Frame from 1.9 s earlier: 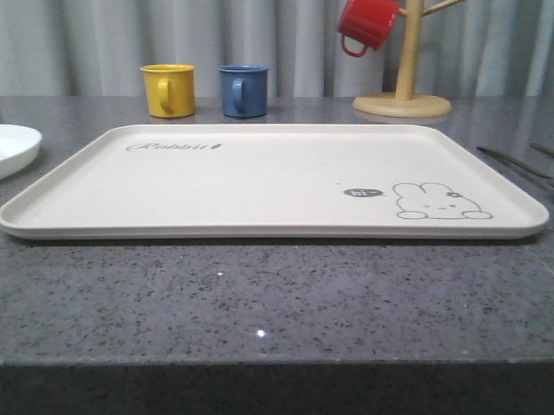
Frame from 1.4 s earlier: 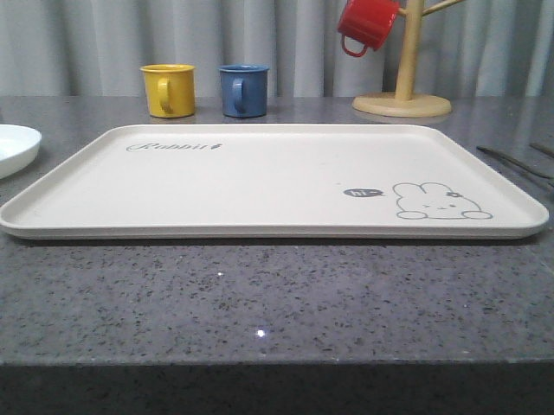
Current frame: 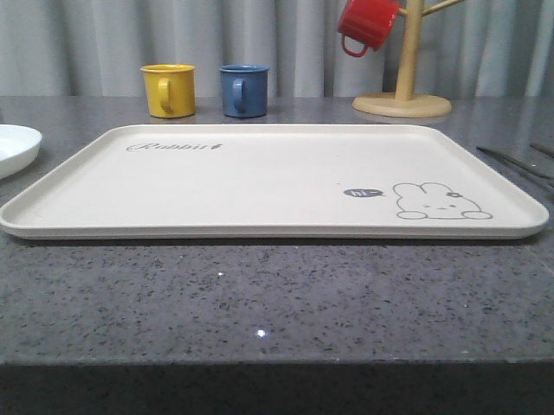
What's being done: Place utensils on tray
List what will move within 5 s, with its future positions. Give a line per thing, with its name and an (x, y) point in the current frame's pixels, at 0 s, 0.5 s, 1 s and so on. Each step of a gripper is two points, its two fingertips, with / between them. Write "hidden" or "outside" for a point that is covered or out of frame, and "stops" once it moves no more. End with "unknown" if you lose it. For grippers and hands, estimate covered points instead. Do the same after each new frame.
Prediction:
white plate: (16, 150) (16, 150) (16, 150) (16, 150) (16, 150) (16, 150) (8, 147) (19, 79) (86, 103) (162, 144) (170, 166)
robot's left gripper: outside outside outside outside outside outside outside outside (117, 29)/(118, 30) (211, 131)/(212, 132) (212, 142)/(226, 158)

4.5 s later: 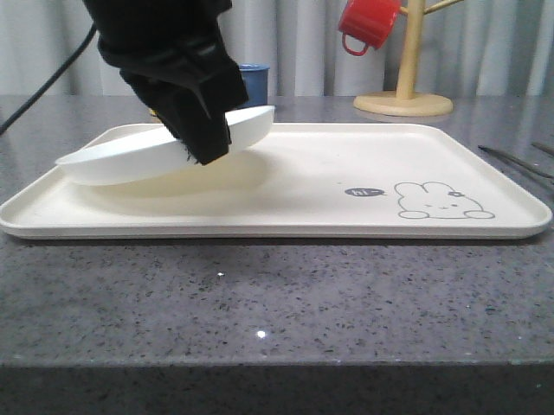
white plate: (166, 147) (170, 166) (169, 170) stops
robot's left gripper: (212, 136)/(213, 137) (212, 142)/(227, 159) (172, 48)/(190, 59) outside outside outside outside stops
robot's right gripper: outside outside outside outside outside outside outside outside outside (534, 153)/outside (537, 174)/outside

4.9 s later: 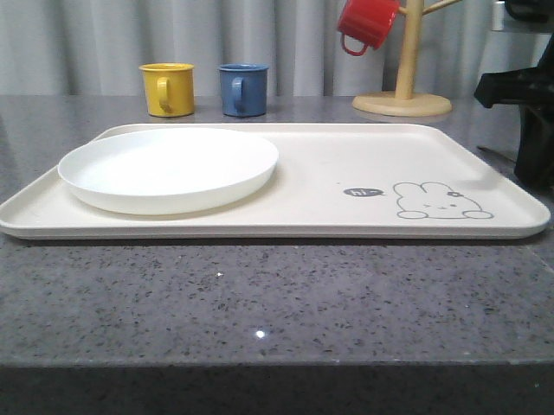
metal fork: (521, 165) (519, 141) (453, 150) (368, 169) (331, 179) stops
metal chopsticks: hidden hidden hidden (544, 150) (544, 150) (544, 150) (544, 149) (544, 148) hidden (478, 90) (425, 146)
robot's right gripper: (531, 174)/outside (545, 169)/(552, 170) (481, 70)/(489, 71) (334, 142)/(341, 143) (320, 162)/(341, 167) (464, 82)/(492, 86) outside outside outside outside (411, 143)/(427, 145)

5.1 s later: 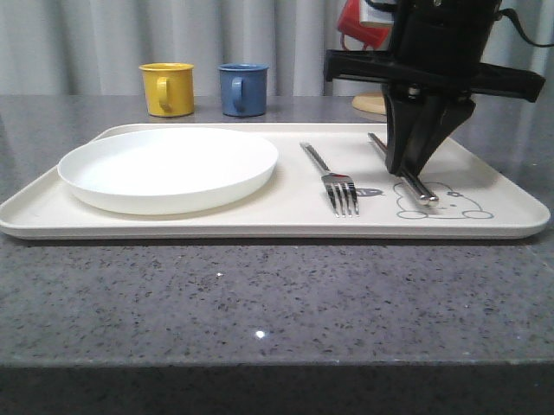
metal spoon: hidden hidden hidden hidden hidden hidden (523, 73) (490, 134) (469, 175) (467, 180) (467, 180)
robot's right gripper: (402, 156)/(418, 158) (389, 158)/(426, 163) outside outside outside outside outside (465, 131)/(473, 132) (449, 162)/(465, 164) (469, 54)/(508, 58) outside

